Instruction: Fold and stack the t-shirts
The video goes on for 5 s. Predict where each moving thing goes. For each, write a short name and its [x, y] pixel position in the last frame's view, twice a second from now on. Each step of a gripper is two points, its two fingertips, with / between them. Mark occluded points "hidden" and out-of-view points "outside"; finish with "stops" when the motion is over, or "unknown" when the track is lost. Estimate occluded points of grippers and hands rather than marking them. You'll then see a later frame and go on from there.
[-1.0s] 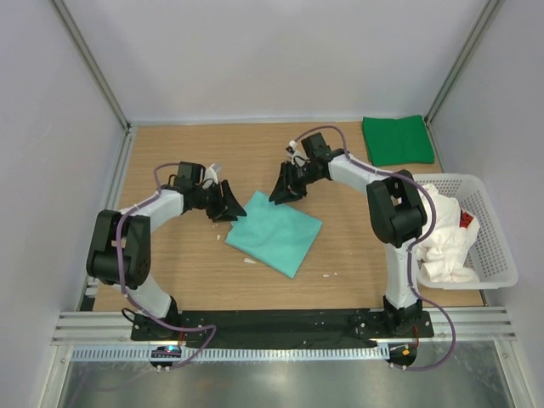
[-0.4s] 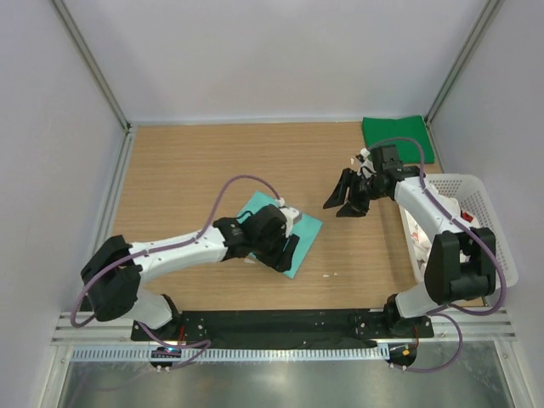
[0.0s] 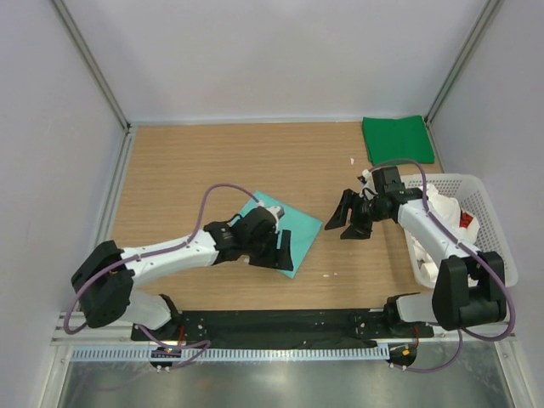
folded teal t-shirt: [275, 233] [275, 233] [275, 233] [275, 233] [274, 232] [273, 230] [272, 229] [270, 228] [277, 222] [290, 211] [342, 171]
robot's left gripper: [275, 265]/[293, 267] [270, 273]/[279, 257] [282, 272]/[287, 257] [286, 274]/[290, 264] [285, 268]/[285, 268] [287, 259]/[287, 259] [287, 254]/[287, 254] [286, 252]/[286, 252] [285, 255]/[286, 252] [264, 235]/[267, 225] [244, 233]/[254, 231]
robot's right gripper: [326, 228]/[340, 236] [324, 228]/[337, 236] [324, 230]/[338, 239] [324, 232]/[337, 240] [318, 243]/[330, 256] [303, 238]/[313, 255] [299, 235]/[307, 252] [298, 228]/[303, 240] [299, 226]/[299, 226] [305, 188]/[305, 188] [356, 140]/[357, 140]

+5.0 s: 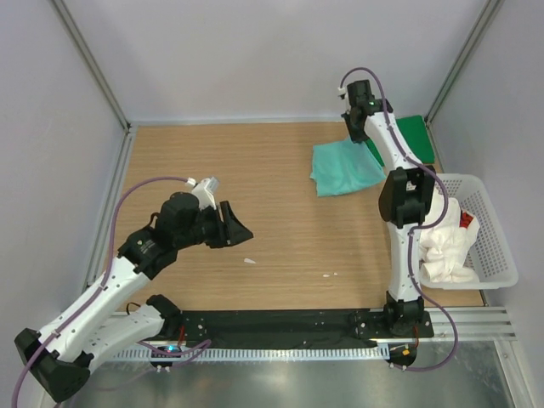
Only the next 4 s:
folded teal t-shirt: [346, 167] [380, 146] [388, 138] [390, 136] [394, 134] [398, 132] [395, 138] stops
robot's left gripper: [243, 234]/[253, 233] [236, 243]/[247, 244] [238, 247]/[249, 247] [241, 244]/[251, 243] [245, 243]/[254, 240] [246, 243]/[255, 240] [247, 244]/[257, 242] [249, 247]/[258, 244] [246, 234]/[258, 228]
robot's right gripper: [360, 139]/[361, 139] [390, 116]/[390, 116] [404, 107]/[405, 106] [408, 106]/[409, 106] [410, 106]/[411, 106] [413, 103]/[413, 103] [411, 115]/[411, 114] [411, 116]/[422, 110] [385, 104]/[414, 97]

